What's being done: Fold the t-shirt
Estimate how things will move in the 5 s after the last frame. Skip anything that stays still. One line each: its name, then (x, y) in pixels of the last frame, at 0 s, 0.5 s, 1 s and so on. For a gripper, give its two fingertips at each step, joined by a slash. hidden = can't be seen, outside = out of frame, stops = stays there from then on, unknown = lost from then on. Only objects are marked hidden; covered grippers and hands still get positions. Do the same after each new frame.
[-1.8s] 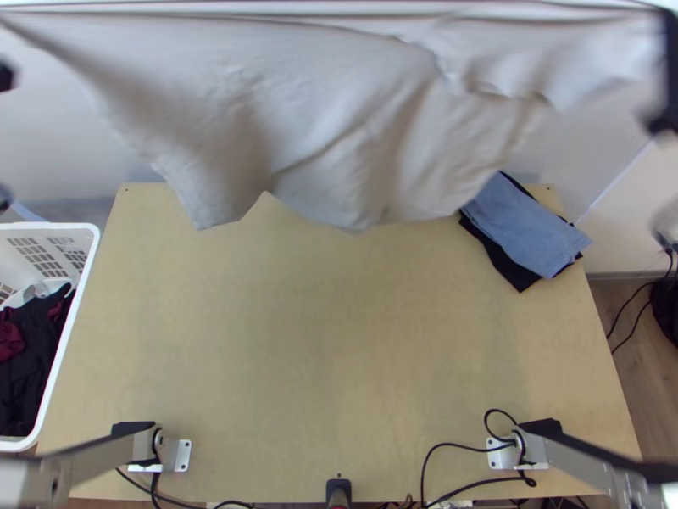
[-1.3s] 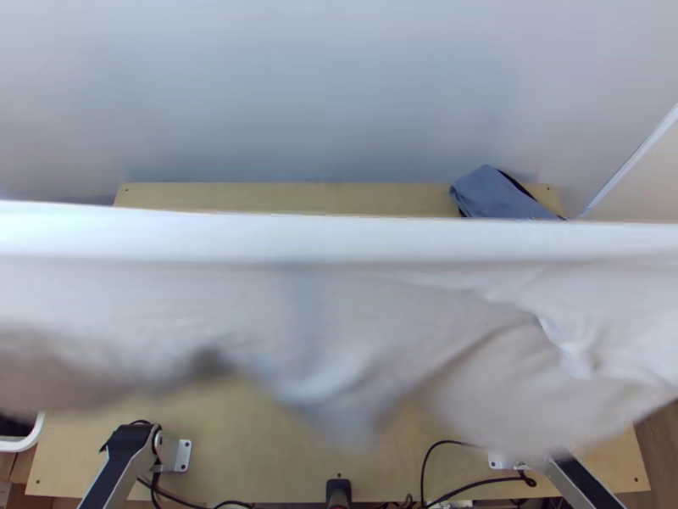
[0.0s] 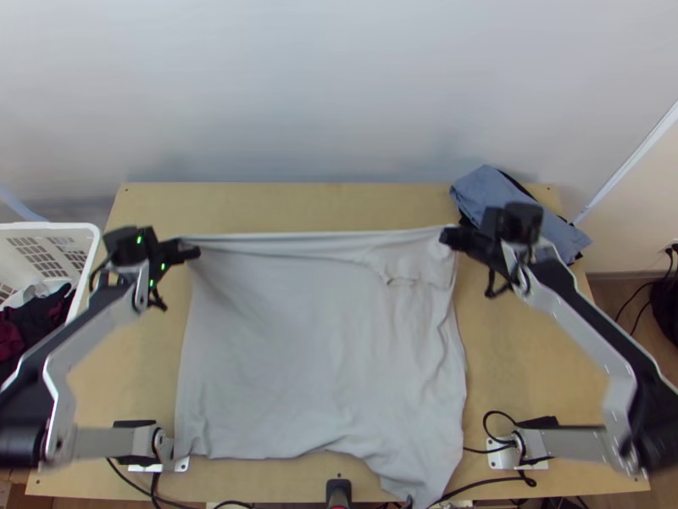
light grey t-shirt: (326, 350) (325, 335) (323, 320) (321, 304) (321, 309) (321, 312) stops
robot's left gripper: (176, 236)/(176, 236) (185, 203)/(185, 203) (191, 197)/(191, 197) (180, 211)/(206, 204) (186, 216)/(186, 216) (186, 229)/(186, 229) (188, 247)/(188, 247) (185, 259)/(185, 259) (160, 252)/(160, 252) (150, 250)/(150, 250) (147, 252)/(147, 252)
robot's right gripper: (447, 224)/(447, 224) (432, 198)/(432, 198) (427, 189)/(427, 189) (429, 205)/(429, 205) (431, 218)/(431, 218) (432, 236)/(432, 236) (433, 254)/(433, 254) (442, 256)/(442, 256) (457, 301)/(457, 301) (456, 380)/(456, 380) (435, 388)/(435, 388)

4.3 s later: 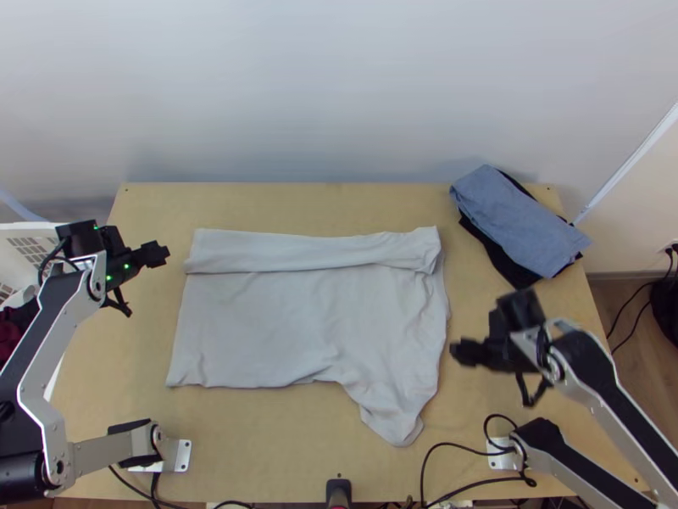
light grey t-shirt: (321, 316) (321, 316) (321, 316) (321, 316) (321, 316) (321, 316) (320, 313) (323, 312) (319, 292) (316, 275) (315, 270)
robot's left gripper: (151, 249)/(151, 249) (148, 251)/(148, 251) (147, 254)/(147, 254) (157, 323)/(157, 323) (165, 378)/(165, 378) (173, 379)/(173, 379) (161, 374)/(161, 374) (176, 329)/(176, 329) (161, 271)/(192, 289) (156, 244)/(188, 259) (162, 220)/(193, 232)
robot's right gripper: (459, 357)/(459, 357) (442, 387)/(442, 387) (432, 390)/(432, 390) (430, 383)/(430, 383) (431, 382)/(431, 382) (431, 382)/(431, 382) (450, 368)/(450, 368) (437, 351)/(437, 351) (423, 307)/(423, 307) (434, 257)/(434, 257) (428, 238)/(428, 238)

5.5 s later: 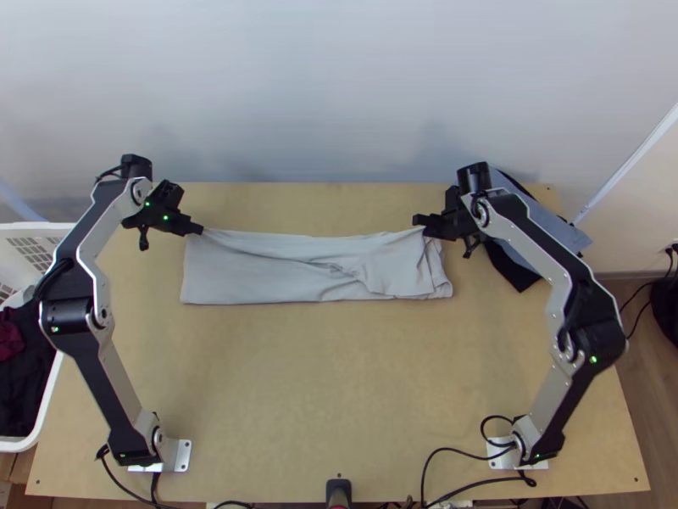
light grey t-shirt: (315, 267) (315, 267) (315, 267) (315, 267) (315, 267) (316, 267) (315, 268) (284, 270) (248, 270) (269, 265) (292, 264)
robot's left gripper: (183, 223)/(207, 232) (190, 229)/(190, 229) (151, 230)/(151, 230) (156, 254)/(156, 254) (179, 259)/(179, 259) (212, 257)/(212, 257) (221, 263)/(221, 263) (172, 272)/(172, 272) (143, 256)/(143, 256) (214, 228)/(214, 228) (282, 229)/(282, 229)
robot's right gripper: (425, 230)/(425, 230) (429, 222)/(429, 222) (443, 182)/(443, 182) (443, 179)/(443, 179) (444, 176)/(444, 176) (446, 170)/(446, 170) (446, 170)/(446, 170) (447, 170)/(447, 170) (445, 179)/(445, 179) (454, 180)/(454, 180) (458, 185)/(458, 185)

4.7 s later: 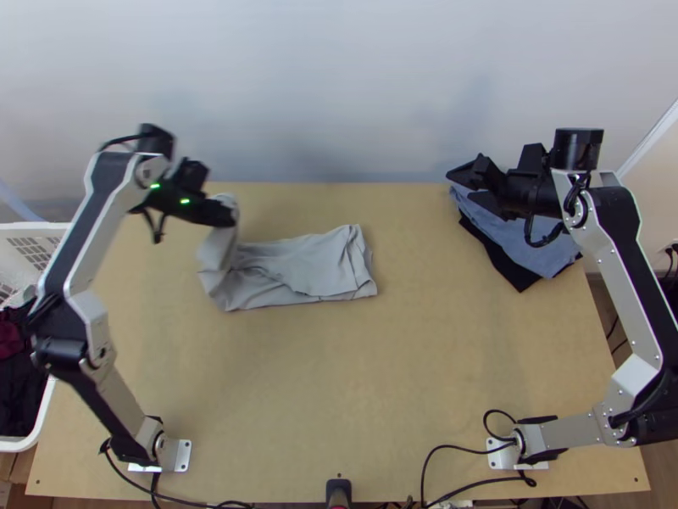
light grey t-shirt: (282, 264) (299, 264) (305, 266) (313, 265) (317, 265) (320, 265) (320, 265) (321, 264) (325, 258) (328, 253) (355, 233)
robot's left gripper: (240, 223)/(240, 223) (297, 231)/(297, 231) (323, 241)/(323, 241) (354, 250)/(354, 250) (369, 241)/(369, 241) (318, 230)/(318, 230) (257, 201)/(257, 201) (202, 198)/(202, 198) (172, 202)/(172, 202) (139, 210)/(139, 210) (128, 191)/(128, 191)
robot's right gripper: (457, 182)/(457, 182) (461, 186)/(461, 186) (462, 194)/(462, 194) (457, 209)/(457, 209) (439, 229)/(439, 229) (409, 260)/(409, 260) (386, 271)/(386, 271) (376, 254)/(376, 254) (359, 256)/(359, 256) (334, 259)/(334, 259) (364, 203)/(364, 203)

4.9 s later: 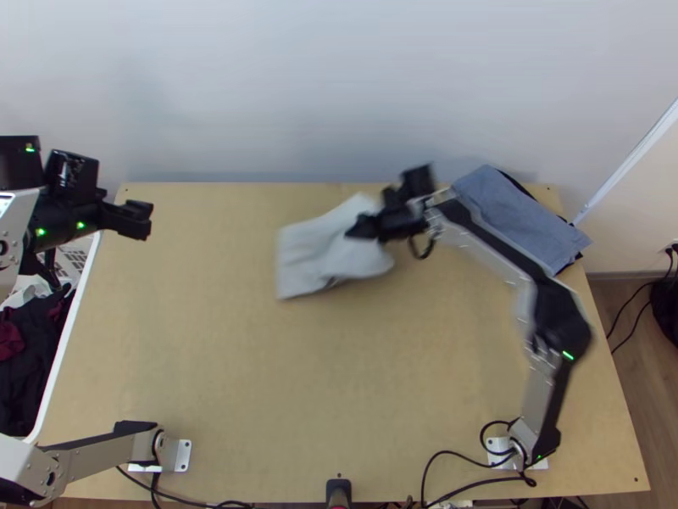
light grey t-shirt: (332, 248) (451, 172) (499, 155) (519, 167) (523, 199) (524, 216) (525, 217) stops
robot's left gripper: (132, 196)/(132, 196) (119, 189)/(119, 189) (119, 190)/(119, 190) (119, 190)/(119, 190) (126, 190)/(126, 190) (131, 192)/(131, 192) (125, 184)/(125, 184) (73, 159)/(73, 159) (72, 156)/(72, 156) (51, 152)/(51, 152) (12, 153)/(12, 153)
robot's right gripper: (348, 227)/(348, 227) (460, 143)/(460, 143) (530, 111)/(530, 111) (528, 138)/(528, 138) (550, 189)/(550, 189) (583, 219)/(583, 219) (615, 168)/(615, 168) (561, 202)/(561, 202) (597, 183)/(597, 183) (584, 222)/(584, 222) (572, 170)/(572, 170)

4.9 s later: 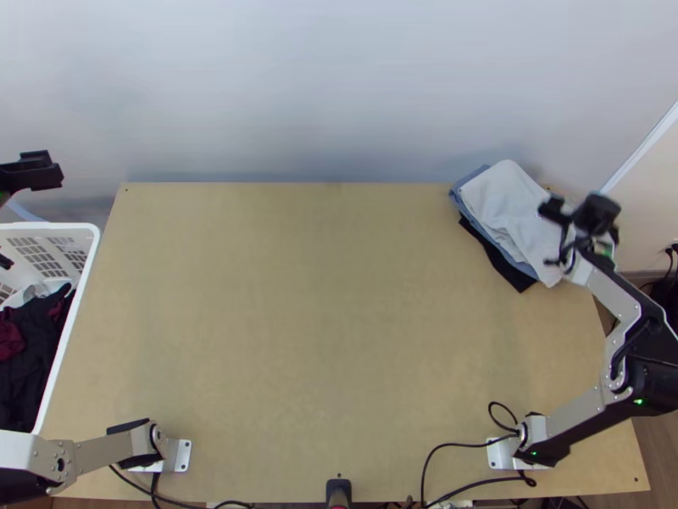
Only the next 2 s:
robot's left gripper: (17, 153)/(17, 153) outside outside outside (57, 316)/(57, 316)
robot's right gripper: (579, 193)/(579, 193) (523, 179)/(523, 179) (638, 73)/(638, 73) outside (605, 289)/(605, 289)

